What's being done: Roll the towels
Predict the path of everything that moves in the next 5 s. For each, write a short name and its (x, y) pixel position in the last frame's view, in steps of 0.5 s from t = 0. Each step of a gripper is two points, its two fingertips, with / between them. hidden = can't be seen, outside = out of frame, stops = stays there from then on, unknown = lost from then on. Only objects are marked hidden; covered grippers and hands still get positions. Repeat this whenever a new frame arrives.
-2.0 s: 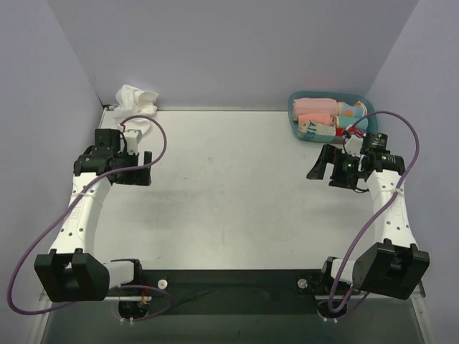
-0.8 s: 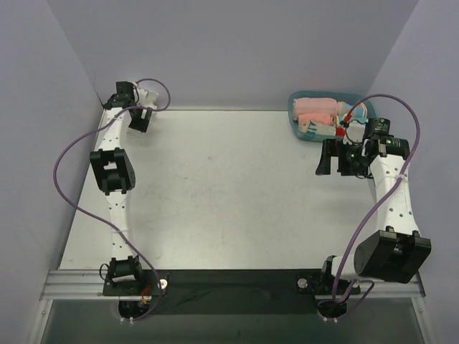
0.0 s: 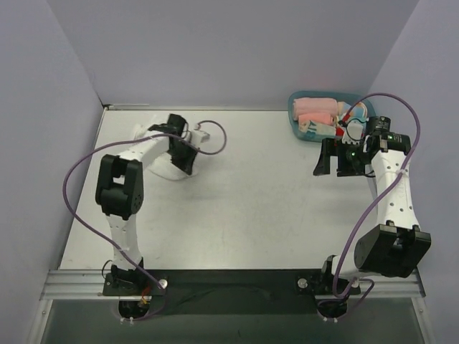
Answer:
white towel: (165, 149) (202, 184) (202, 184) (204, 183) (208, 184) (221, 190) (233, 196) (240, 200) stops
robot's left gripper: (191, 173)/(191, 173) (195, 144)/(208, 152) (150, 180)/(165, 182) (148, 198)/(161, 199) (154, 198)/(154, 198) (148, 200)/(148, 200) (143, 182)/(153, 184) (164, 162)/(174, 165) (178, 159)/(189, 162) (181, 158)/(189, 161) (184, 157)/(193, 160)
robot's right gripper: (314, 173)/(338, 174) (300, 178)/(321, 179) (254, 176)/(269, 171) (243, 176)/(249, 175) (277, 170)/(279, 171) (322, 193)/(324, 193) (323, 204)/(339, 203) (291, 160)/(306, 156) (271, 160)/(287, 154) (277, 163)/(279, 162) (282, 158)/(283, 158)

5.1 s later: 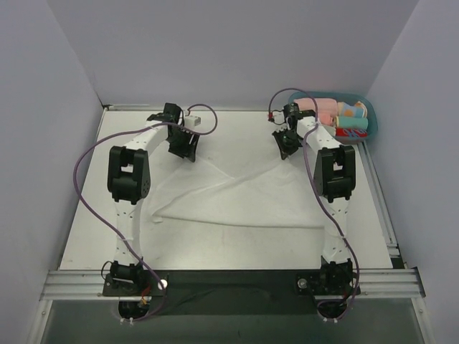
white towel: (242, 198) (244, 196) (212, 181) (224, 195) (229, 199) (229, 199) (229, 199) (229, 198) (229, 198) (229, 197) (231, 174)
robot's left gripper: (184, 157)/(194, 160) (194, 157)/(199, 159) (172, 148)/(172, 148) (159, 152)/(159, 152) (155, 156)/(166, 158) (153, 157)/(164, 159) (153, 157)/(164, 159) (152, 152)/(164, 154) (155, 149)/(165, 151) (159, 152)/(159, 152) (146, 129)/(146, 129)
robot's right gripper: (282, 158)/(284, 158) (283, 154)/(284, 153) (292, 182)/(293, 181) (300, 222)/(305, 209) (303, 175)/(313, 172) (303, 190)/(309, 186) (302, 192)/(309, 187) (306, 190)/(309, 189) (307, 184)/(309, 183) (310, 182)/(312, 181) (321, 149)/(323, 148)

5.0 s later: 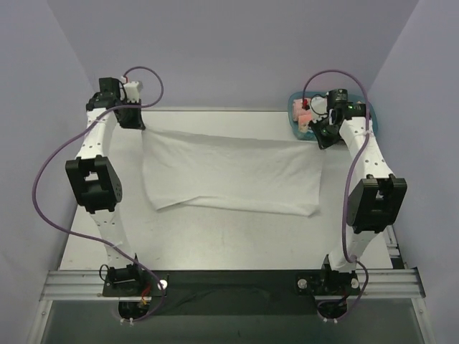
white towel: (231, 172) (231, 153) (223, 185) (218, 207) (224, 184) (225, 179) (225, 179) (225, 181) (225, 182) (225, 186) (225, 192)
robot's left gripper: (144, 127)/(144, 127) (121, 130)/(121, 130) (103, 145)/(103, 145) (125, 154)/(125, 154) (134, 140)/(147, 140) (132, 151)/(142, 153) (146, 210)/(151, 212) (143, 203)/(149, 206) (139, 216)/(142, 217) (134, 225)/(135, 225) (131, 200)/(141, 205)
robot's right gripper: (322, 147)/(324, 146) (335, 144)/(338, 142) (346, 159)/(349, 157) (310, 162)/(312, 160) (298, 148)/(312, 141) (309, 167)/(317, 163) (308, 205)/(311, 204) (312, 213)/(314, 211) (312, 213)/(314, 212) (319, 226)/(321, 225) (312, 198)/(323, 192)

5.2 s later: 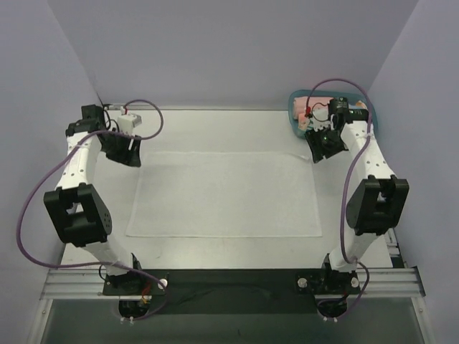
white towel: (224, 195) (224, 195) (224, 195) (224, 195) (224, 195) (224, 195) (228, 189) (230, 183) (227, 182) (224, 188) (224, 190)
robot's left gripper: (128, 160)/(140, 165) (130, 154)/(144, 155) (128, 149)/(143, 150) (130, 147)/(145, 149) (134, 143)/(146, 145) (141, 151)/(150, 152) (148, 153)/(148, 153) (147, 133)/(147, 133) (140, 145)/(140, 145) (135, 173)/(135, 173) (137, 180)/(137, 180)
robot's right gripper: (314, 163)/(325, 158) (302, 165)/(313, 159) (303, 161)/(309, 155) (306, 158)/(309, 156) (307, 157)/(309, 156) (307, 157)/(309, 156) (309, 155)/(311, 153) (315, 142)/(317, 140) (319, 158)/(321, 156) (315, 187)/(316, 185) (313, 192)/(314, 190)

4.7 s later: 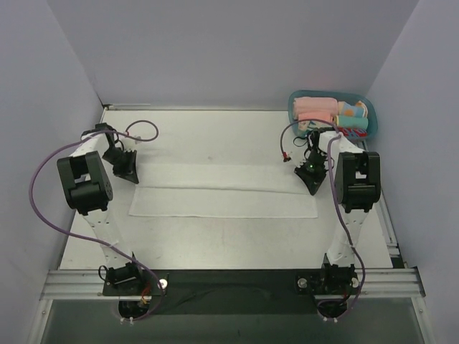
robot's left gripper: (138, 182)/(138, 182) (134, 178)/(134, 178) (130, 193)/(130, 193) (133, 200)/(133, 200) (129, 193)/(129, 193) (131, 211)/(131, 211) (132, 214)/(132, 214) (129, 207)/(129, 207) (127, 212)/(133, 212) (136, 202)/(141, 203) (138, 219)/(142, 219)
robot's right gripper: (312, 194)/(313, 193) (315, 189)/(317, 187) (317, 202)/(318, 200) (315, 204)/(316, 203) (318, 196)/(319, 195) (317, 205)/(319, 204) (316, 208)/(317, 207) (318, 203)/(319, 202) (316, 215)/(321, 209) (304, 200)/(308, 197) (307, 217)/(312, 215)

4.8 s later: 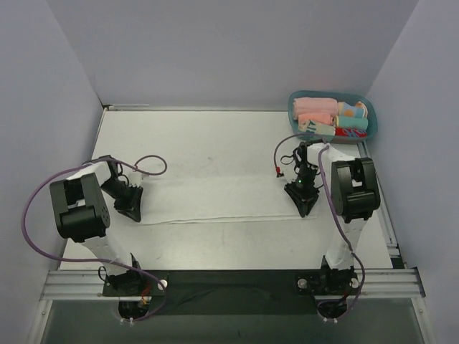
white towel: (224, 199) (228, 193) (229, 190) (229, 190) (239, 190) (237, 191) (229, 192) (225, 192) stops
robot's left gripper: (138, 219)/(140, 219) (148, 204)/(154, 205) (148, 191)/(158, 192) (144, 187)/(156, 189) (143, 186)/(155, 188) (149, 190)/(159, 191) (156, 198)/(163, 198) (155, 199)/(165, 199) (156, 199)/(165, 199) (156, 199)/(166, 200) (159, 195)/(169, 196)
robot's right gripper: (303, 216)/(307, 214) (312, 202)/(320, 198) (316, 185)/(328, 185) (310, 185)/(321, 185) (318, 187)/(320, 187) (321, 178)/(324, 177) (274, 184)/(276, 184) (252, 188)/(254, 187) (248, 188)/(250, 187) (242, 190)/(245, 190) (246, 189)/(254, 189)

